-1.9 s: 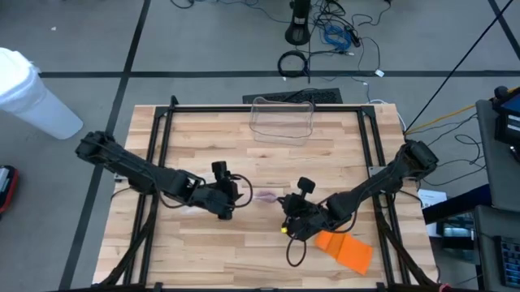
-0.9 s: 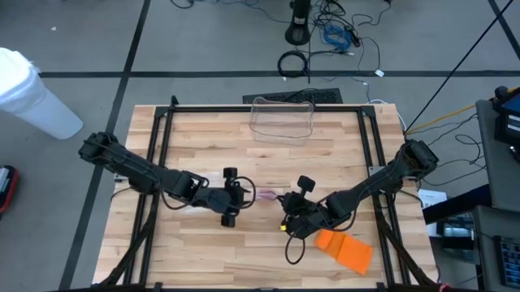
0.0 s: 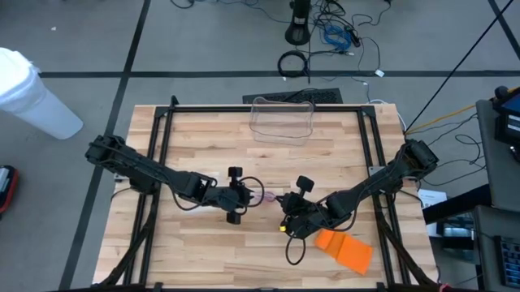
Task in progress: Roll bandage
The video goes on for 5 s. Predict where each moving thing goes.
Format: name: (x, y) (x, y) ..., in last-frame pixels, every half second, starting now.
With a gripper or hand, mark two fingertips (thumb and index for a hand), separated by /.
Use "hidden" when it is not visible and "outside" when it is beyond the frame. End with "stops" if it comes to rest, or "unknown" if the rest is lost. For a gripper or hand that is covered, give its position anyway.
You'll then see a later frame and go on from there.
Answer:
zip bag with pink bandage: (266, 196) (266, 196) (263, 199) (261, 200) (259, 200) (258, 200) (256, 205) (254, 210) (253, 213) (256, 211) (256, 209)
robot's left gripper: (254, 192)/(253, 196) (254, 194)/(253, 194) (253, 195)/(253, 195) (255, 197)/(255, 197) (254, 195)/(254, 195) (254, 195)/(254, 195) (255, 195)/(255, 195) (255, 196)/(255, 196) (254, 206)/(253, 209) (255, 205)/(253, 209) (248, 193)/(248, 196)
robot's right gripper: (276, 196)/(276, 196) (278, 195)/(278, 195) (267, 206)/(269, 199) (256, 200)/(258, 189) (253, 200)/(254, 191) (251, 196)/(251, 192) (252, 197)/(252, 197) (256, 197)/(256, 197) stops

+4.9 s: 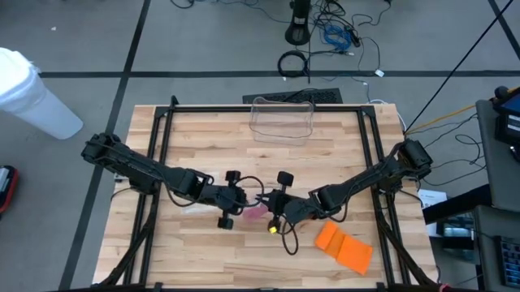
zip bag with pink bandage: (256, 209) (256, 207) (257, 204) (257, 203) (258, 203) (258, 205) (256, 207) (254, 210) (254, 213) (254, 216) (251, 226)
robot's left gripper: (248, 201)/(248, 203) (252, 192)/(251, 199) (254, 194)/(253, 205) (257, 193)/(257, 203) (260, 196)/(260, 201) (259, 201)/(259, 201) (259, 203)/(259, 203) (255, 208)/(255, 208) (255, 210)/(255, 210) (255, 218)/(255, 218) (254, 221)/(254, 221)
robot's right gripper: (257, 196)/(257, 196) (257, 196)/(257, 196) (258, 194)/(258, 194) (257, 195)/(258, 195) (258, 197)/(258, 197) (259, 197)/(259, 197) (261, 200)/(261, 200) (261, 207)/(261, 207) (263, 209)/(263, 208) (263, 213)/(263, 213) (266, 209)/(267, 202)

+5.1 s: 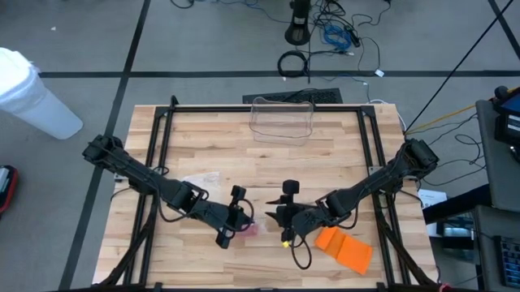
zip bag with pink bandage: (250, 228) (249, 227) (253, 222) (256, 219) (255, 218) (253, 217) (250, 216) (246, 216) (245, 216) (243, 214) (242, 211)
robot's left gripper: (254, 221)/(254, 221) (254, 220)/(254, 220) (257, 217)/(257, 217) (258, 214)/(258, 214) (255, 214)/(255, 214) (255, 214)/(255, 214) (251, 210)/(251, 210) (247, 209)/(247, 209) (244, 208)/(244, 208) stops
robot's right gripper: (266, 211)/(267, 203) (265, 224)/(264, 214) (264, 215)/(264, 215) (265, 216)/(265, 215) (266, 219)/(266, 210) (261, 211)/(261, 207) (261, 213)/(261, 213) (261, 216)/(261, 215) (263, 218)/(263, 217) (264, 220)/(263, 213) (257, 220)/(257, 205)

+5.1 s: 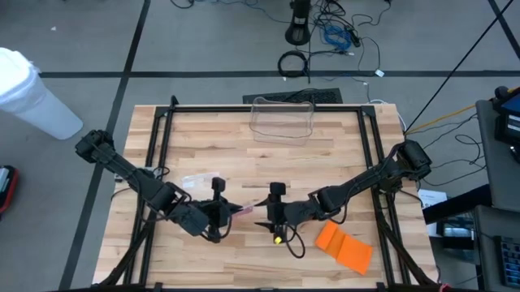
zip bag with pink bandage: (241, 211) (242, 209) (242, 210) (243, 209) (250, 201) hidden (288, 120) (289, 117) (291, 114) (291, 111) (289, 109)
human hand: outside outside outside outside outside outside outside (317, 290)/(319, 277) (314, 284)/(314, 265) (316, 282)/(313, 256) (317, 281)/(318, 255)
robot's left gripper: (242, 207)/(242, 207) (243, 205)/(243, 205) (242, 206)/(242, 206) (245, 203)/(245, 203) (244, 191)/(245, 195) (235, 168)/(237, 178) (227, 174)/(228, 184) (229, 175)/(231, 185) (231, 173)/(233, 182) (230, 173)/(233, 182) (227, 168)/(230, 176)
robot's right gripper: (255, 221)/(255, 206) (249, 218)/(250, 205) (254, 213)/(255, 200) (248, 207)/(248, 198) (252, 199)/(252, 199) (274, 152)/(274, 152) (281, 113)/(281, 113) (286, 104)/(286, 104) (287, 109)/(287, 109) (284, 103)/(284, 99) (281, 92)/(284, 81)

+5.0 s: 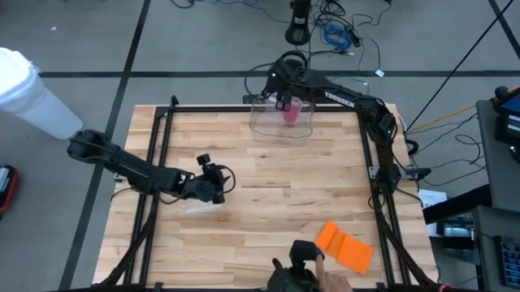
robot's left gripper: (227, 168)/(230, 176) (217, 166)/(220, 175) (203, 159)/(207, 167) (205, 162)/(209, 171) (205, 163)/(209, 171) (205, 163)/(210, 171) (207, 165)/(211, 173) (209, 165)/(214, 173) (219, 168)/(223, 177) (231, 174)/(234, 183) (235, 175)/(238, 184)
robot's right gripper: (281, 92)/(284, 81) (262, 119)/(265, 108) (245, 180)/(244, 170) (225, 206)/(224, 196) (217, 212)/(216, 203) (225, 211)/(224, 204) (251, 208)/(250, 200) (267, 196)/(269, 188) (286, 200)/(290, 192) (291, 217)/(292, 209) (295, 204)/(298, 198)

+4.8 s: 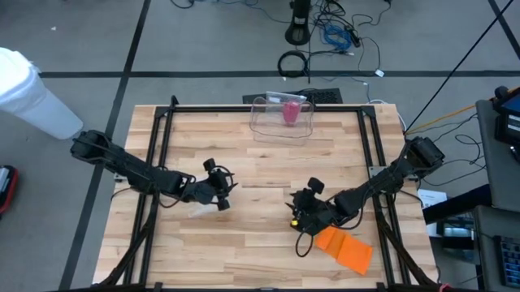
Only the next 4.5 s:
orange bandage: (344, 247) (344, 247) (343, 248) (334, 246) (328, 244) (327, 242) (327, 242) (314, 239) (305, 238) (302, 238)
robot's left gripper: (234, 175)/(237, 184) (235, 175)/(238, 184) (236, 175)/(239, 184) (237, 174)/(240, 183) (237, 174)/(240, 183) (240, 181)/(241, 191) (251, 194)/(251, 203) (259, 199)/(258, 208) (261, 212)/(258, 222) (264, 219)/(260, 228)
robot's right gripper: (287, 203)/(290, 196) (317, 212)/(318, 211) (338, 238)/(338, 238) (321, 241)/(321, 241) (302, 230)/(302, 230) (332, 230)/(332, 230) (343, 225)/(343, 225) (322, 223)/(322, 223) (304, 217)/(304, 217) (308, 220)/(308, 220)

